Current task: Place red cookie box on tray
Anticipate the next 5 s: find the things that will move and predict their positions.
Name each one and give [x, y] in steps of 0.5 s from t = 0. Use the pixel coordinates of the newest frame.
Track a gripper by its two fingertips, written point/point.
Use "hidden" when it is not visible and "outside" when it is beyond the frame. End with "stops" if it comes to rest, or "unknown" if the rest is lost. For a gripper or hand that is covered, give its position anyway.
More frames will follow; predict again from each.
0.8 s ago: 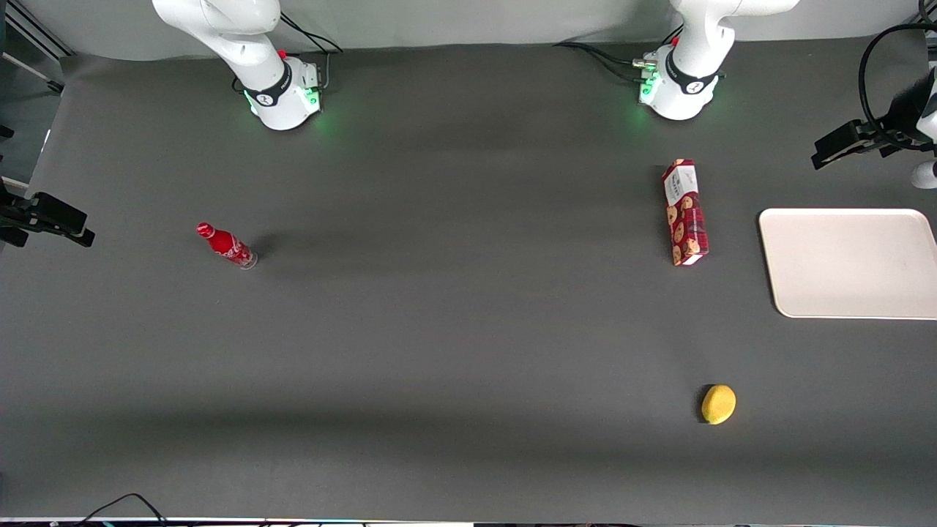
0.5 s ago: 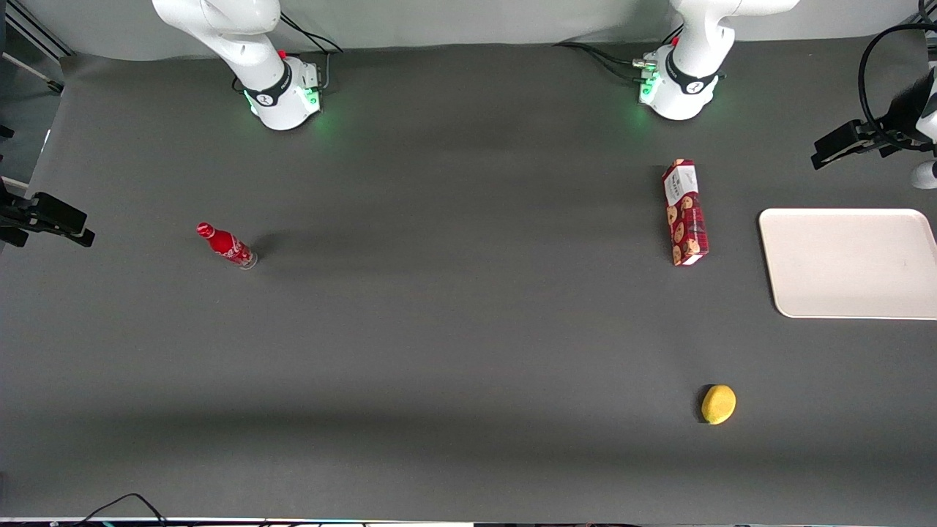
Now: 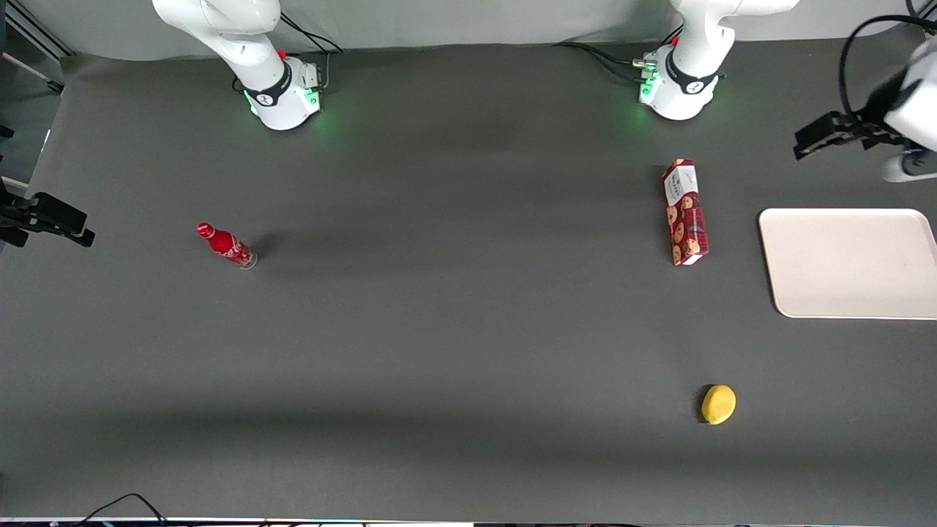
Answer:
red cookie box: [685, 212] [685, 212] [685, 212] [685, 212] [685, 212] [687, 213] [700, 211] [763, 189] [874, 168] [936, 170] hidden
gripper: [797, 155]/[860, 145] [716, 161]/[769, 155] [676, 191]/[720, 190] [675, 205]/[716, 207] [676, 214]/[714, 219] [674, 214]/[699, 217] [688, 219]/[694, 219] [744, 195]/[752, 195] [909, 152]/[918, 151] outside outside

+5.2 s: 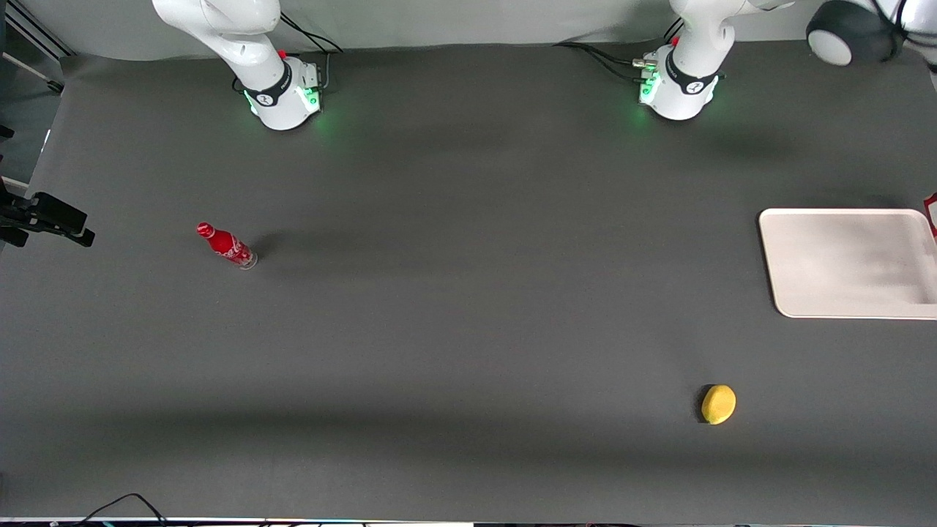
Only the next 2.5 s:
gripper: outside outside [926, 263]/[933, 263] [916, 259]/outside outside outside

